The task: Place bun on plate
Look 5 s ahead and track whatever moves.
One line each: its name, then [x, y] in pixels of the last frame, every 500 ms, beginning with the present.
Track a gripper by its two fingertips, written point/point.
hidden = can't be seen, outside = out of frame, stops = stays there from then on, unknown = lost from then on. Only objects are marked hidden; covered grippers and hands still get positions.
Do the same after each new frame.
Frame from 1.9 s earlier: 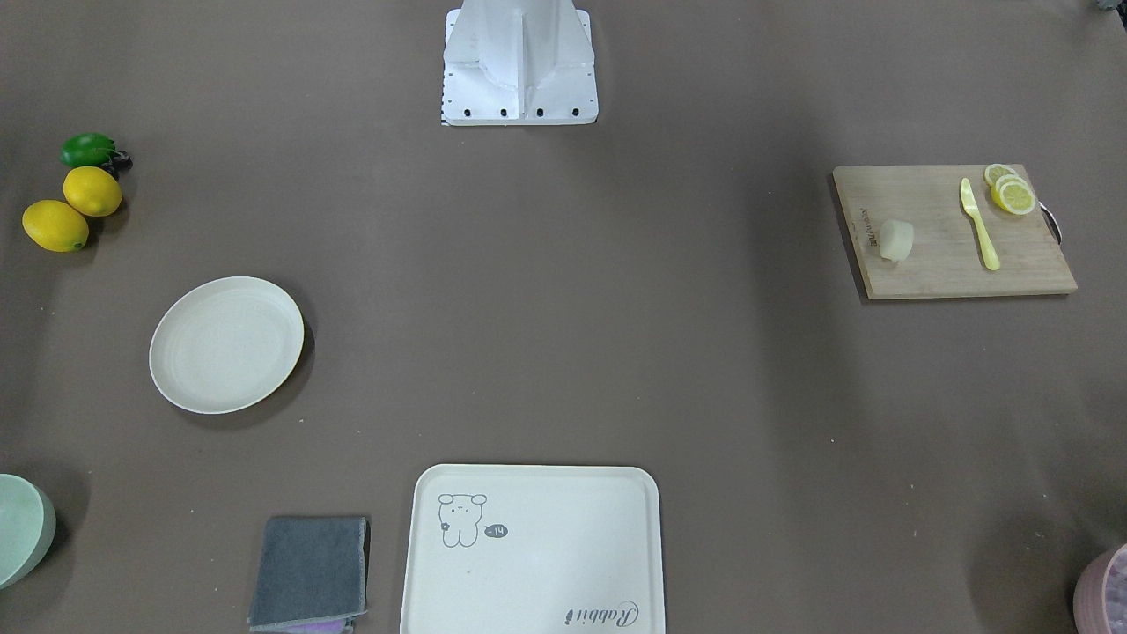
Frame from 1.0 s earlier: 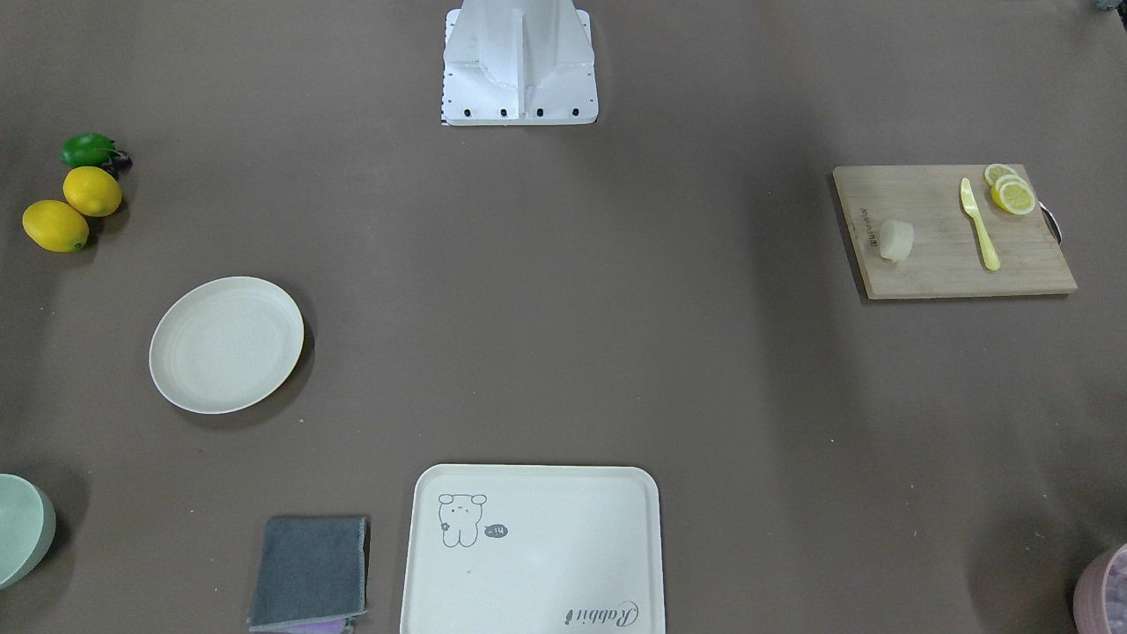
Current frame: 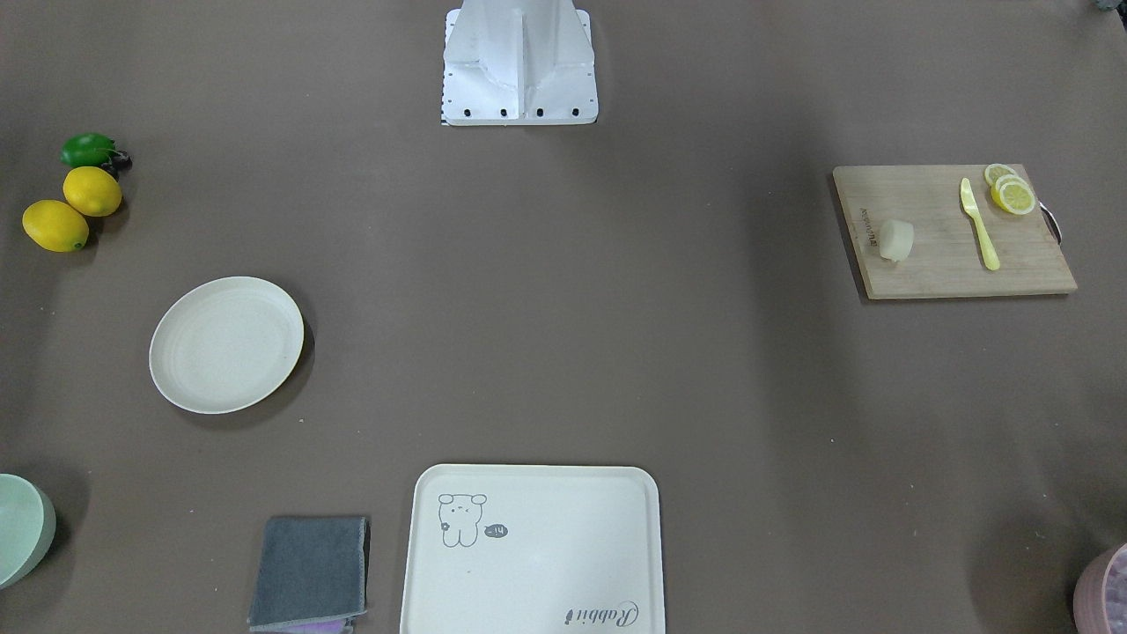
round white plate: [225, 345] [225, 345] [225, 345] [225, 345] [225, 345] [225, 345] [225, 345] [225, 345] [225, 345] [223, 335] [221, 323]
robot's right gripper: outside outside outside outside outside outside [63, 327]/outside [157, 333]/[97, 344] [185, 329]/[133, 340] [170, 337]/[161, 339] [155, 333]/[152, 334]

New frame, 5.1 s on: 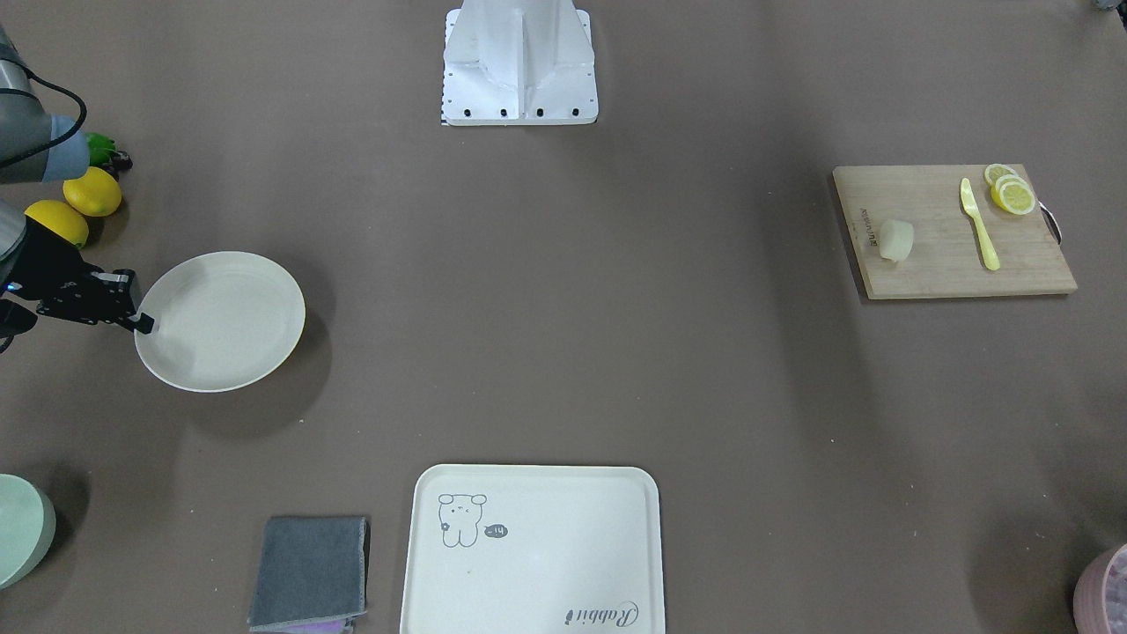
round white plate: [220, 321] [312, 293] [430, 282] [550, 273] [551, 280] [549, 287] stops
robot's left gripper: outside outside outside outside outside outside/[1114, 277] [1009, 284]/[947, 273] [951, 257]/[893, 243] [944, 248]/[889, 234] stops
robot's right gripper: [153, 329]/[149, 330] [231, 303]/[228, 304] [409, 279]/[406, 280] [489, 273]/[487, 273] [486, 286]/[481, 286] [467, 285]/[416, 290] [346, 300]/[285, 306] [293, 307]/[231, 313] stops

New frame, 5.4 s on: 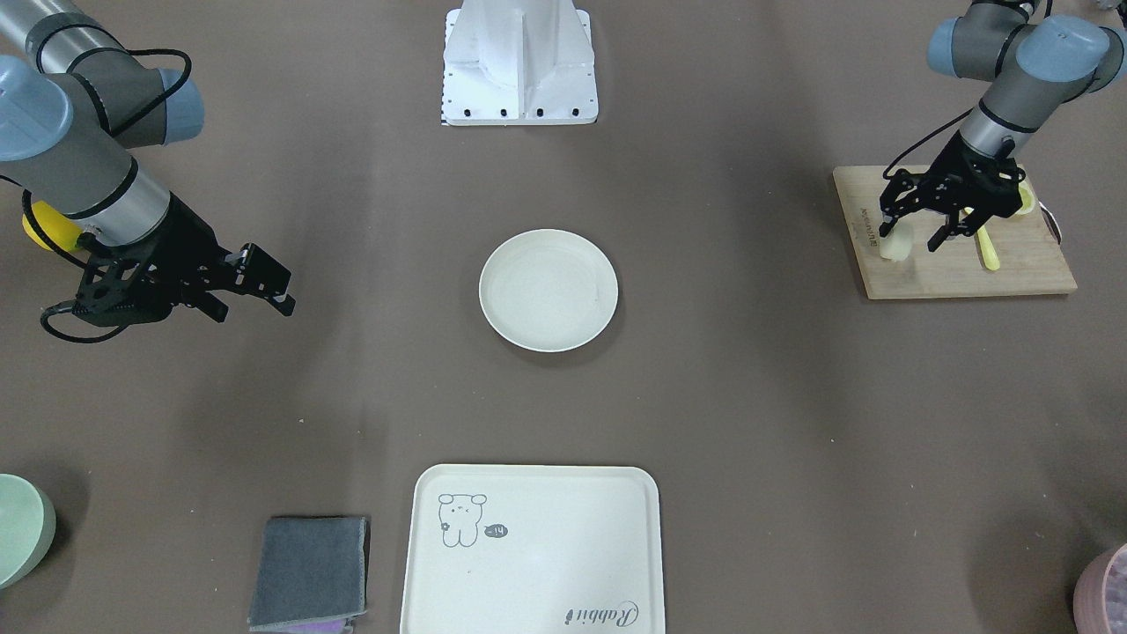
small pale bun: [894, 240] [899, 249] [904, 258] [909, 267] [776, 270] [640, 272] [597, 270] [580, 267] [563, 264] stops
robot's left gripper: [930, 249]/[882, 234] [909, 247]/[893, 242] [907, 245]/[902, 243] [913, 268]/[907, 267] [789, 298]/[784, 298] [635, 275]/[629, 275] [575, 255]/[559, 254] [554, 245]/[531, 243] [546, 247]/[522, 245] [606, 285]/[558, 281] [806, 337]/[729, 333]
robot's right gripper: [290, 311]/[228, 317] [291, 310]/[229, 316] [290, 310]/[228, 316] [287, 308]/[226, 314] [281, 310]/[219, 315] [276, 315]/[215, 320] [272, 319]/[210, 322] [263, 321]/[201, 324] [262, 322]/[200, 324] [228, 327]/[164, 331] [68, 336]/outside

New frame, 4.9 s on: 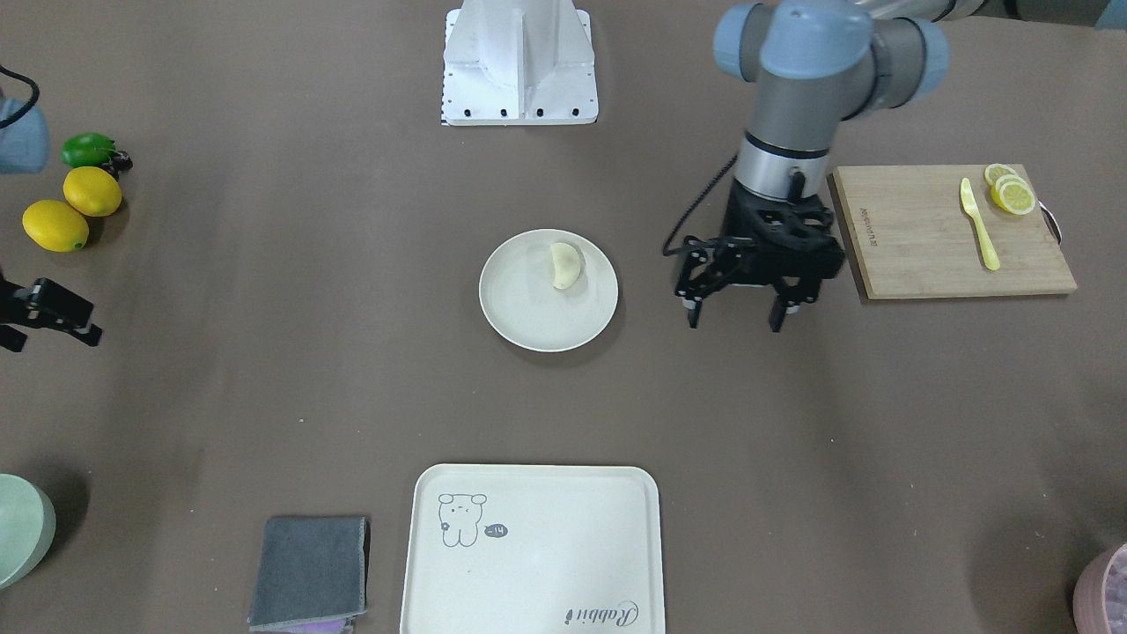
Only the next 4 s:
robot's left gripper: [780, 330]/[704, 325] [986, 357]/[900, 358] outside/[1096, 333] outside outside outside outside stops
robot's right gripper: [93, 338]/[23, 343] outside outside outside outside outside outside outside outside

